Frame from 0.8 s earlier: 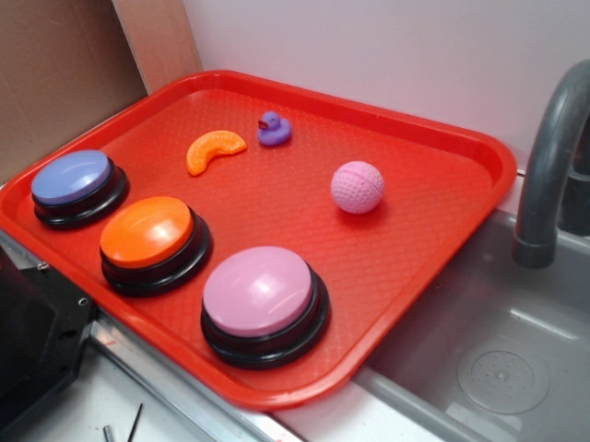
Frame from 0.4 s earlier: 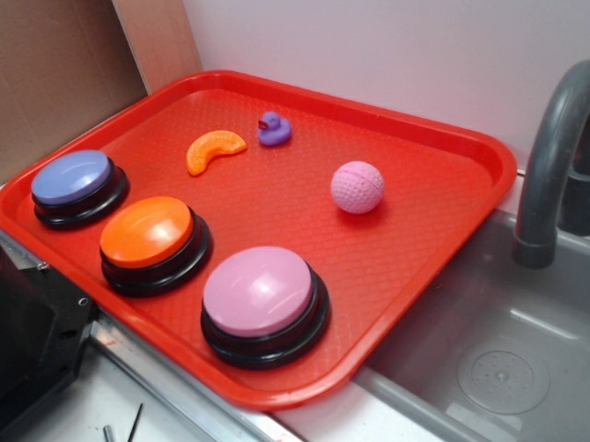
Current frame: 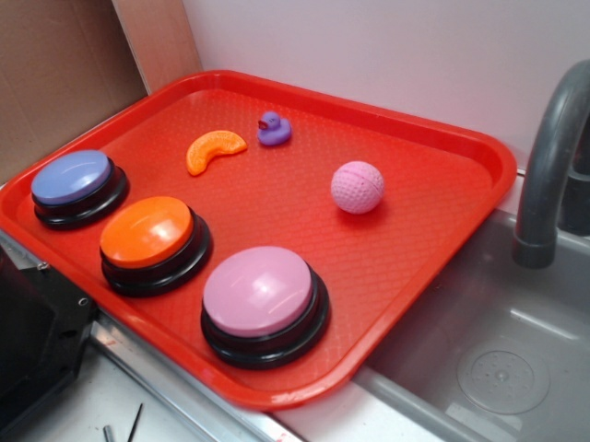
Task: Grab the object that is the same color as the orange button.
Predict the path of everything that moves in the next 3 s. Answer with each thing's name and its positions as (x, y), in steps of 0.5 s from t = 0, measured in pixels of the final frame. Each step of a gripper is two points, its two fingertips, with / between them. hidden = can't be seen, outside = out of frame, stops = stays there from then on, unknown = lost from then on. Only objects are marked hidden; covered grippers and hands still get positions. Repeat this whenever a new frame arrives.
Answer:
robot's right gripper: outside (123, 44)/(182, 48) (155, 79)/(212, 87) (165, 119)/(219, 128) (184, 147)/(234, 160) (197, 152)/(235, 162) (202, 152)/(229, 159)

